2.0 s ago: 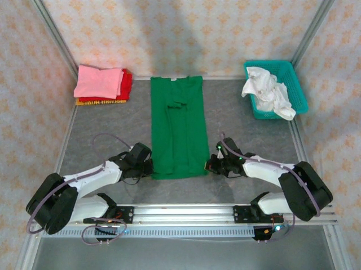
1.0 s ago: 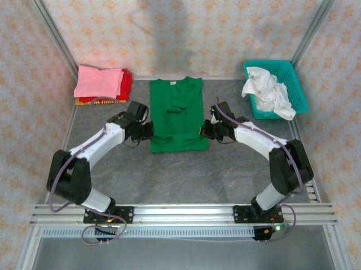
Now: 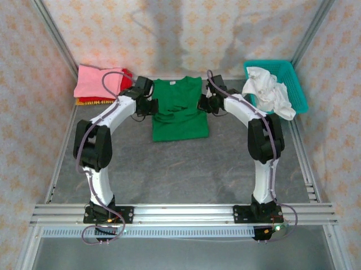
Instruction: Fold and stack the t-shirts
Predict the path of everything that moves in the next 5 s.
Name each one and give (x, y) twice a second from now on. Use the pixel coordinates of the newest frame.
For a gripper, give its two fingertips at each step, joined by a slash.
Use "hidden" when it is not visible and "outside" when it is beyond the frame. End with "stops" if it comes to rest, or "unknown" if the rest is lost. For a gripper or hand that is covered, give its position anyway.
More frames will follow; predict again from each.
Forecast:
green t-shirt: (178, 110) (178, 110) (178, 109) (178, 109) (178, 109) (178, 109) (178, 115) (178, 121) stops
robot's left gripper: (153, 111)/(153, 111) (144, 109)/(150, 107) (167, 129)/(168, 129) (171, 115)/(172, 115) (160, 78)/(162, 78) (166, 122)/(168, 121) (161, 134)/(163, 134) (146, 142)/(152, 140) (148, 149)/(154, 146) (149, 151)/(153, 150) (150, 151)/(151, 150)
robot's right gripper: (199, 107)/(200, 108) (198, 98)/(200, 99) (194, 122)/(194, 122) (194, 123)/(194, 123) (194, 123)/(194, 123) (194, 123)/(194, 123) (197, 133)/(197, 133) (197, 141)/(200, 142) (200, 138)/(205, 141) (201, 139)/(206, 142) (205, 143)/(210, 146)

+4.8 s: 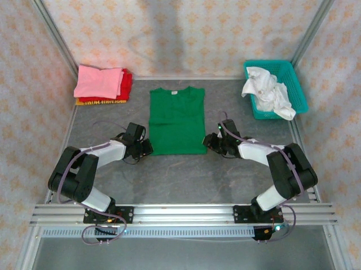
green t-shirt: (177, 121) (177, 121) (177, 121) (176, 129) (176, 136) (174, 139) (174, 129) (172, 123) (172, 120) (172, 116) (172, 116)
robot's left gripper: (150, 151)/(151, 150) (150, 150)/(150, 150) (150, 150)/(150, 150) (149, 151)/(149, 151) (147, 164)/(147, 164) (142, 164)/(142, 164) (146, 143)/(146, 143) (143, 119)/(143, 119) (144, 100)/(145, 100) (139, 96)/(149, 94) (140, 121)/(149, 118)
robot's right gripper: (205, 142)/(210, 145) (202, 147)/(207, 150) (203, 149)/(203, 149) (202, 148)/(202, 148) (207, 164)/(207, 164) (207, 161)/(207, 161) (207, 139)/(207, 139) (200, 114)/(200, 114) (197, 101)/(197, 101) (197, 95)/(201, 96) (187, 119)/(189, 119)

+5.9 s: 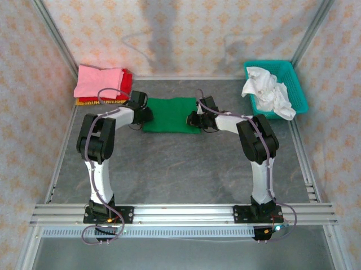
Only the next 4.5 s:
green t-shirt: (172, 115) (173, 114) (160, 102) (136, 83) (119, 73) (105, 69) (101, 78) stops
robot's left gripper: (147, 118)/(150, 117) (150, 115)/(151, 115) (141, 87)/(142, 87) (121, 62)/(121, 62) (107, 52)/(108, 52) (83, 52)/(84, 52) (57, 62)/(78, 59) (87, 106)/(109, 100) (93, 133)/(113, 128) (104, 131)/(123, 127)
robot's right gripper: (188, 121)/(190, 122) (190, 118)/(196, 120) (198, 119)/(208, 122) (199, 122)/(209, 125) (202, 129)/(213, 132) (204, 129)/(215, 133) (206, 123)/(218, 126) (234, 111)/(255, 116) (245, 120)/(265, 125) (244, 122)/(263, 127)

